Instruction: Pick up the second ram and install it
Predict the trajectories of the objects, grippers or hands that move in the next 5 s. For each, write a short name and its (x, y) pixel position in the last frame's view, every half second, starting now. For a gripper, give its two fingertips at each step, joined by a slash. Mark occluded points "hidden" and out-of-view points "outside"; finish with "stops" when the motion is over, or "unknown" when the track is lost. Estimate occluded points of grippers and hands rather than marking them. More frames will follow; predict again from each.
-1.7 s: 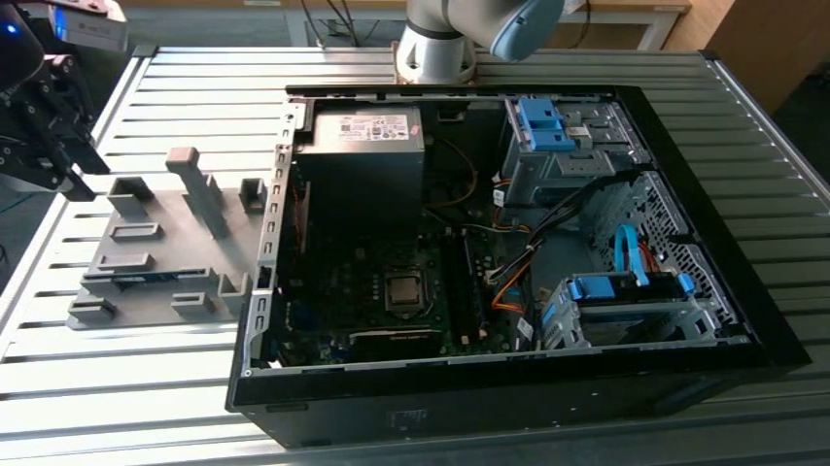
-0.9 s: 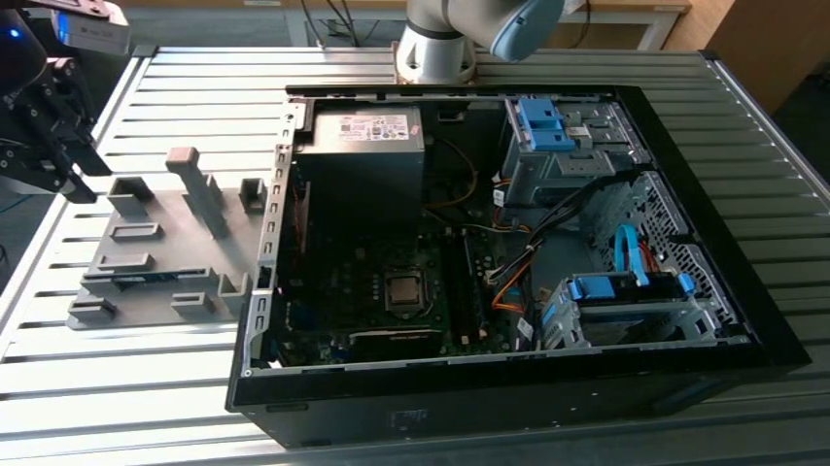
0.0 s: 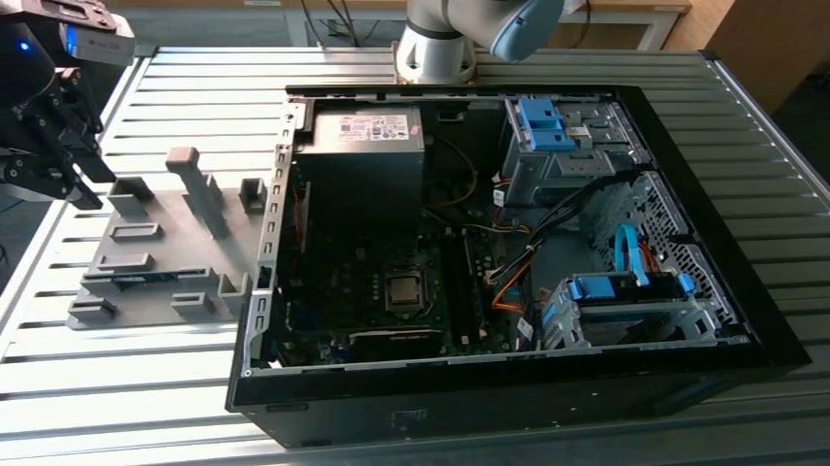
gripper: (106, 183)/(94, 208) (107, 184)/(95, 210) (108, 190)/(96, 215) (110, 196)/(98, 221) (112, 199)/(101, 224) (115, 203)/(104, 228) (117, 206)/(106, 230) (117, 207)/(106, 231) (116, 207)/(105, 232) (115, 210)/(104, 235) (117, 215)/(107, 240)

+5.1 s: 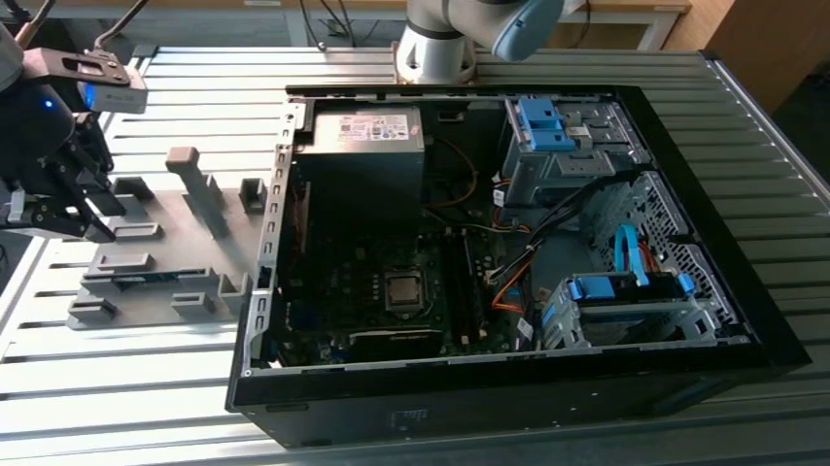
gripper: (117, 216)/(108, 241) (120, 219)/(110, 244) (123, 223)/(113, 247) (125, 226)/(116, 251) (128, 230)/(119, 254) (130, 234)/(122, 258) (133, 236)/(124, 261) stops

